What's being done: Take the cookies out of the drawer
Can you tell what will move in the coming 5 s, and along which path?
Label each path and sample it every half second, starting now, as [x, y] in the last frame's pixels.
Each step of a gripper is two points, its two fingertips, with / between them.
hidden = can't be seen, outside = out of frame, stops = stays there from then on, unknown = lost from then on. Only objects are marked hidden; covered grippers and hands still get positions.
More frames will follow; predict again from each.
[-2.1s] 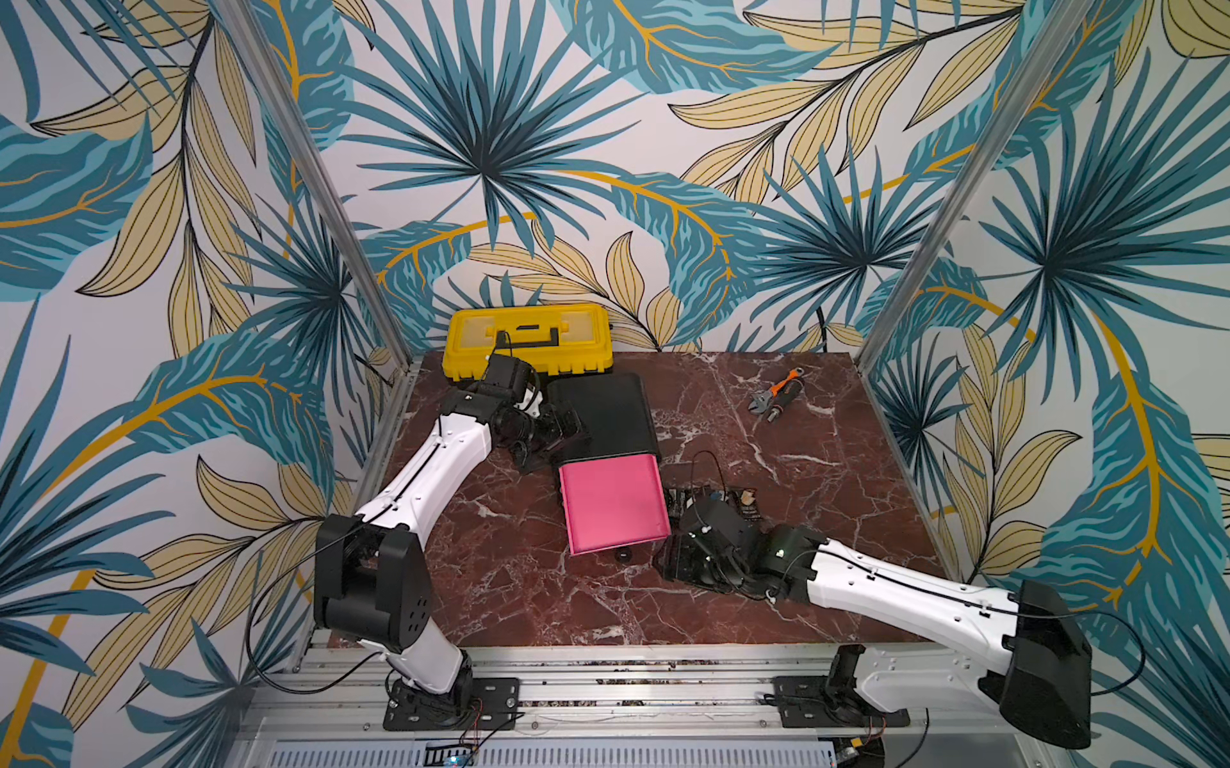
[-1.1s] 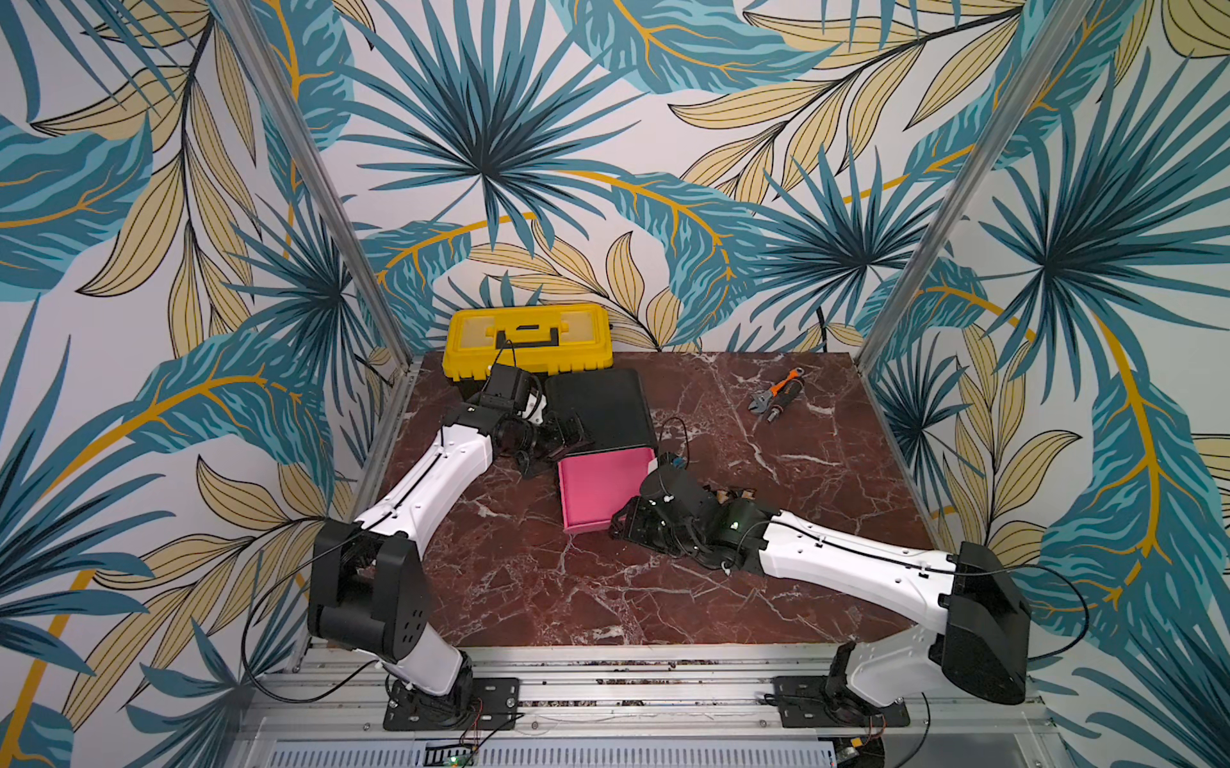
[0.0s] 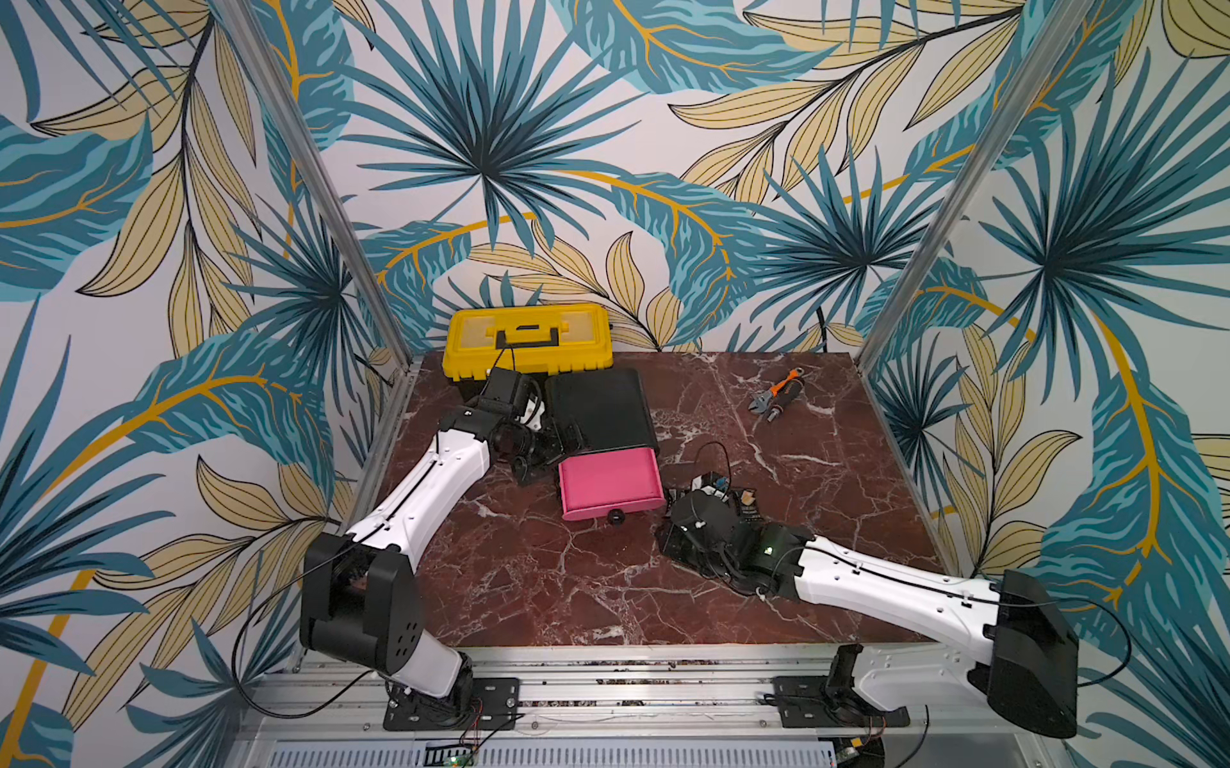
pink drawer with black knob: [607, 476] [603, 458] [599, 440] [596, 426] stops
pink drawer with black knob: hidden hidden [598, 447] [596, 444] [596, 444] [596, 444] [596, 444] [596, 442] [597, 470] [599, 487] [600, 496]
robot's right gripper: [656, 533]/[667, 538] [626, 505]/[635, 509] [617, 471]/[626, 476] [609, 456]/[617, 463] [619, 473]/[631, 487] [605, 476]/[615, 489] [597, 475]/[605, 488] [597, 474]/[602, 482] [599, 504]/[608, 512] [601, 527]/[611, 534] [600, 532]/[620, 542]

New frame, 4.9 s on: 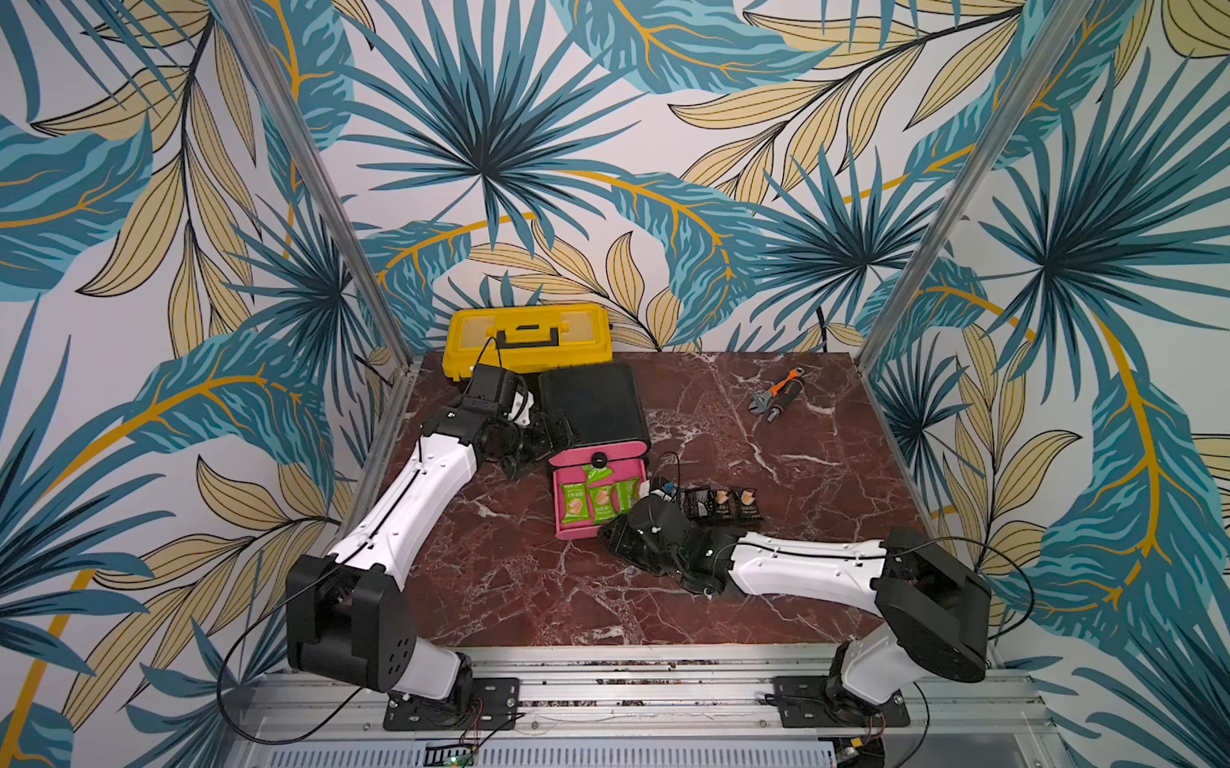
green cookie packet: [575, 503] [582, 532] [582, 532] [582, 532] hidden hidden hidden hidden [682, 542] stops
green cookie packet: [596, 470] [594, 492] hidden hidden hidden hidden [594, 495] stops
green cookie packet: [602, 501] [609, 526] hidden hidden hidden hidden [609, 526] stops
robot's left gripper: [541, 464]/[580, 439] [529, 474]/[568, 446] [512, 505]/[550, 474] [501, 509]/[539, 476] [499, 519]/[538, 486] [498, 505]/[538, 473] [511, 493]/[549, 462] [550, 492]/[590, 466] [549, 499]/[589, 469] [537, 512]/[579, 479] [516, 519]/[560, 485]
robot's right gripper: [599, 532]/[615, 541] [592, 511]/[616, 519] [580, 536]/[606, 537] [575, 537]/[600, 536] [572, 540]/[592, 538] [579, 531]/[592, 530] [601, 523]/[615, 522] [662, 533]/[676, 532] [684, 541]/[695, 541] [675, 547]/[686, 549] [671, 547]/[692, 550]

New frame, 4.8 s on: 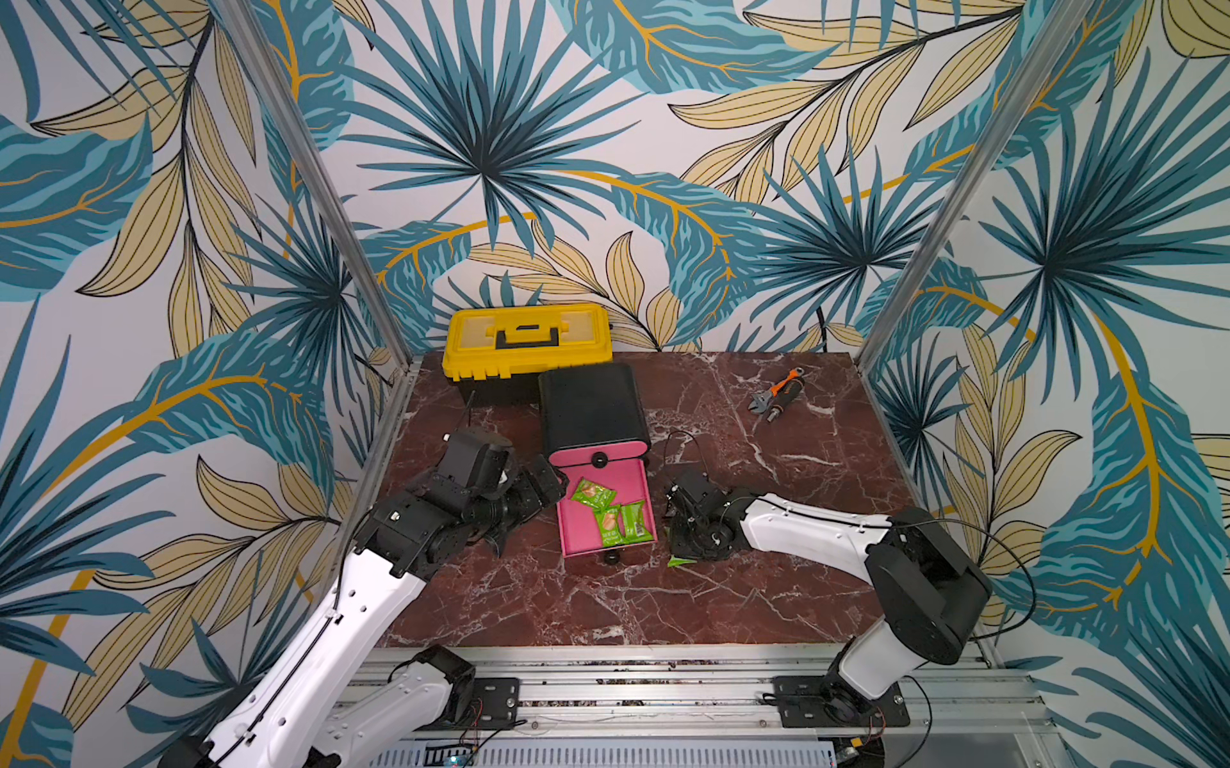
robot's left gripper: [523, 514]/[566, 481] [513, 515]/[559, 484] [521, 462]/[560, 432] [545, 462]/[580, 433] [546, 462]/[581, 435] [545, 464]/[581, 438] stops
robot's right gripper: [675, 548]/[689, 550] [674, 536]/[700, 540] [648, 508]/[678, 513] [608, 525]/[640, 528] [600, 526]/[629, 527] [601, 526]/[619, 526] [617, 525]/[623, 525] [601, 517]/[627, 516] [594, 529]/[620, 526] [598, 533]/[612, 532] [602, 524]/[617, 523]

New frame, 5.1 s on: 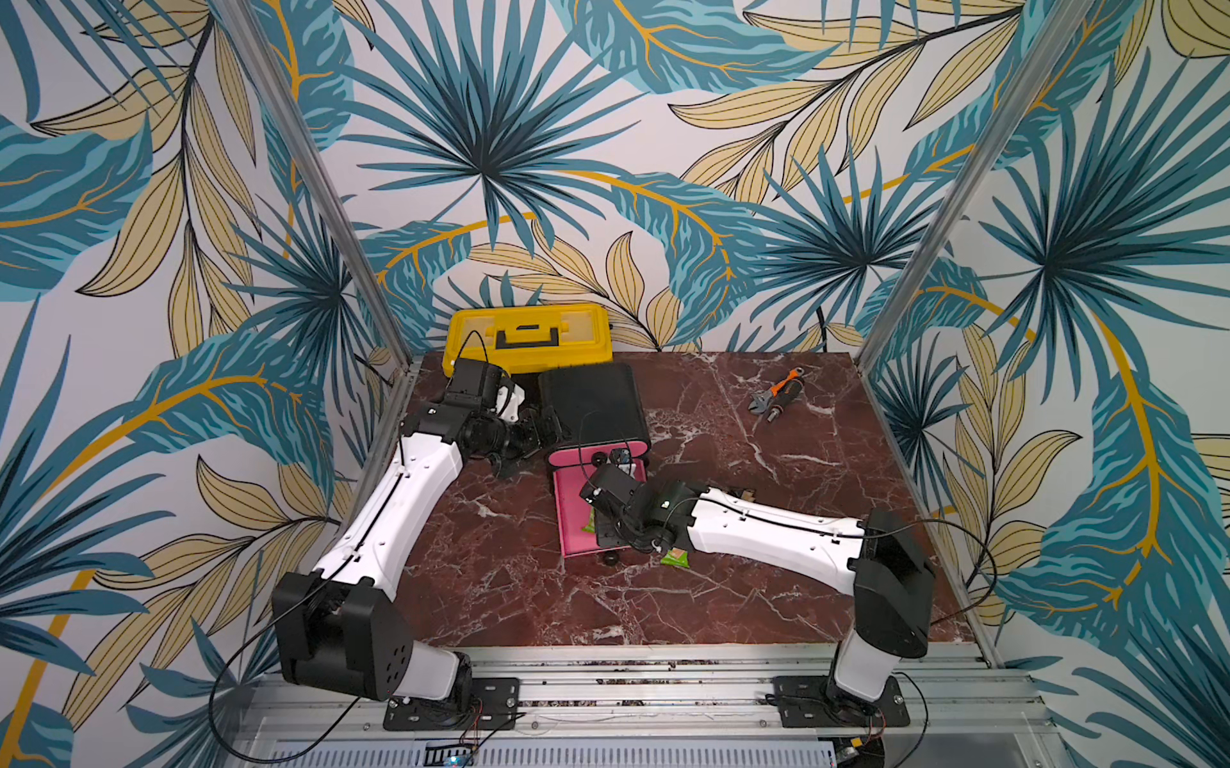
robot's right gripper: [603, 523]/[617, 522] [668, 518]/[682, 517] [708, 545]/[721, 545] [699, 550]/[712, 550] [689, 542]/[719, 543] [659, 523]/[692, 524] [595, 521]/[628, 521] [587, 524]/[617, 523] [587, 533]/[616, 531] [600, 528]/[613, 527] [634, 516]/[645, 516]

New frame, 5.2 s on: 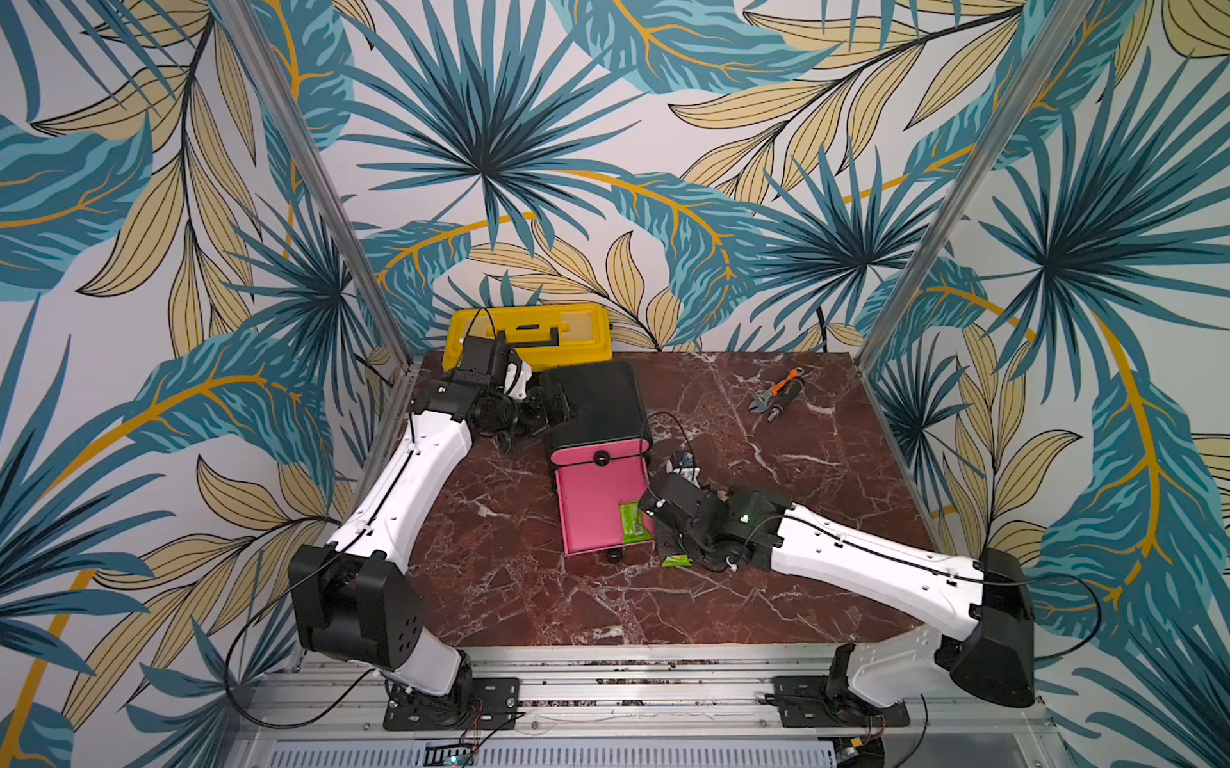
robot's right gripper: [663, 526]/[675, 526] [735, 517]/[747, 519] [726, 540]/[738, 539] [719, 548]/[734, 547] [709, 534]/[739, 535] [648, 514]/[679, 517] [615, 518]/[647, 520] [611, 516]/[642, 516] [614, 523]/[638, 521] [622, 512]/[636, 511] [679, 519]/[692, 519]

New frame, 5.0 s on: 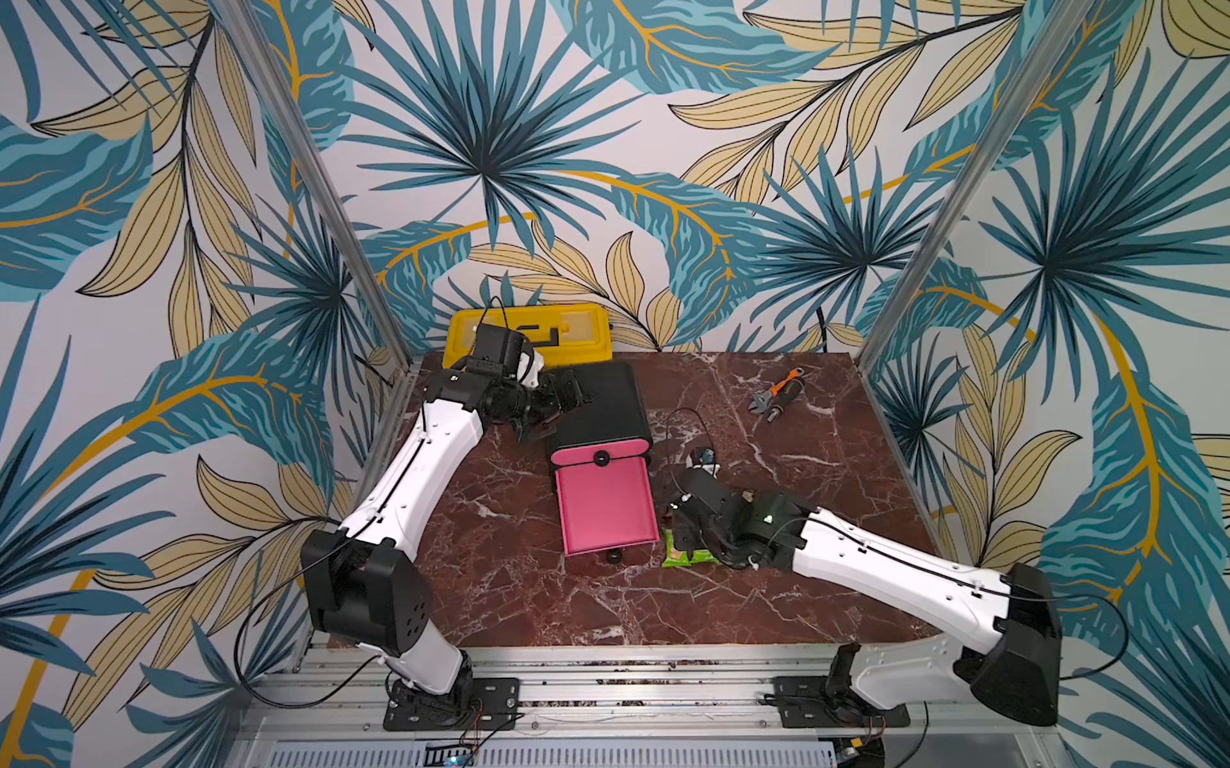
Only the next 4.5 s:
robot's left gripper: [556, 427]/[594, 401] [562, 416]/[599, 387] [562, 407]/[599, 377] [551, 413]/[591, 385] [543, 414]/[586, 389] [537, 411]/[580, 387] [543, 438]/[585, 419] stops
robot's right gripper: [679, 519]/[692, 519] [759, 531]/[774, 533] [750, 540]/[764, 540] [738, 543]/[766, 540] [735, 508]/[769, 512] [700, 526]/[725, 535] [645, 539]/[655, 542] [621, 537]/[626, 540] [630, 539]/[635, 542] [637, 568]/[641, 569]

